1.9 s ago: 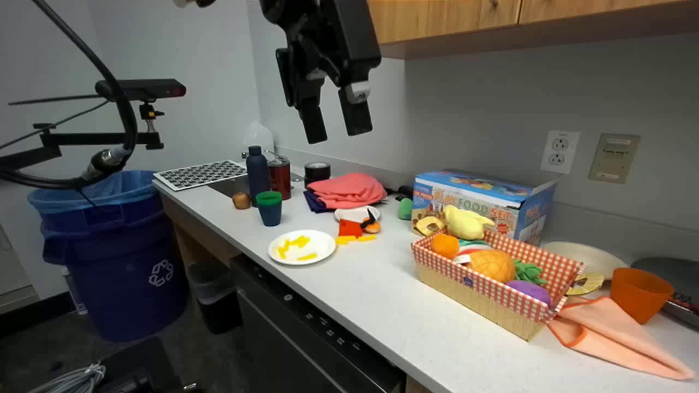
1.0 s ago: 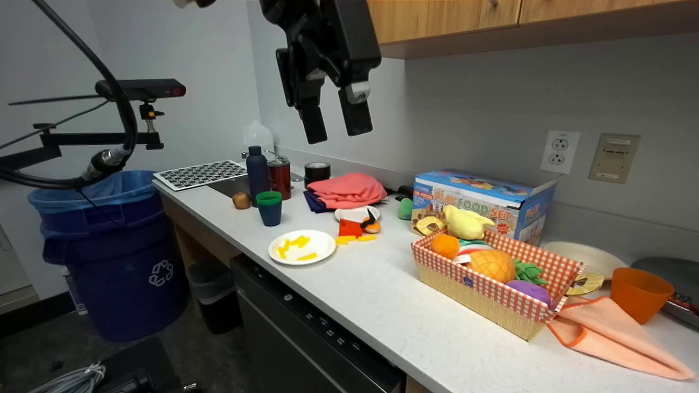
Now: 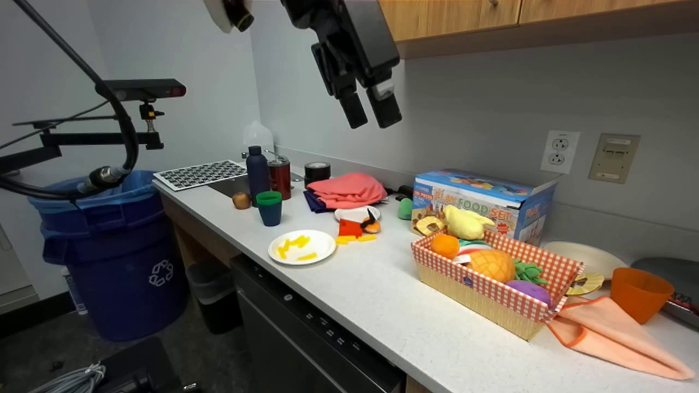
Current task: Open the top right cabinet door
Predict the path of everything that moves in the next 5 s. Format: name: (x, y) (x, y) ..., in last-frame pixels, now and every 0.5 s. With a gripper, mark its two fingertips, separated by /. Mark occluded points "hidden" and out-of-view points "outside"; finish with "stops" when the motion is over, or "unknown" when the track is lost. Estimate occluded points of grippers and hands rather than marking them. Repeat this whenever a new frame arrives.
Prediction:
black robot gripper: (359, 126)/(390, 123) (361, 128)/(391, 126) (363, 61)/(393, 41) outside outside outside outside outside outside outside outside

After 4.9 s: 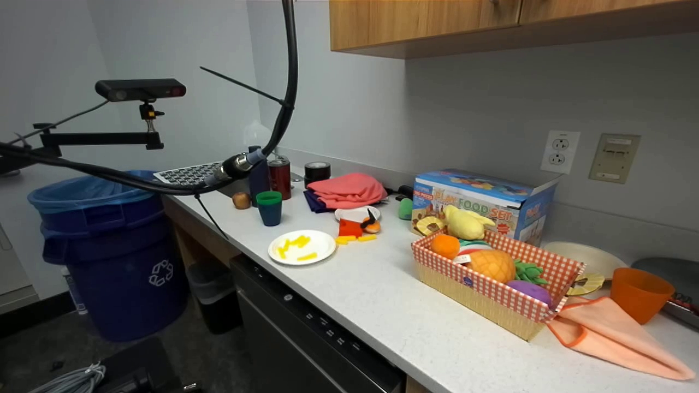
wooden cabinet door: (579, 8) (561, 6) (544, 4) hidden hidden hidden hidden hidden hidden hidden hidden

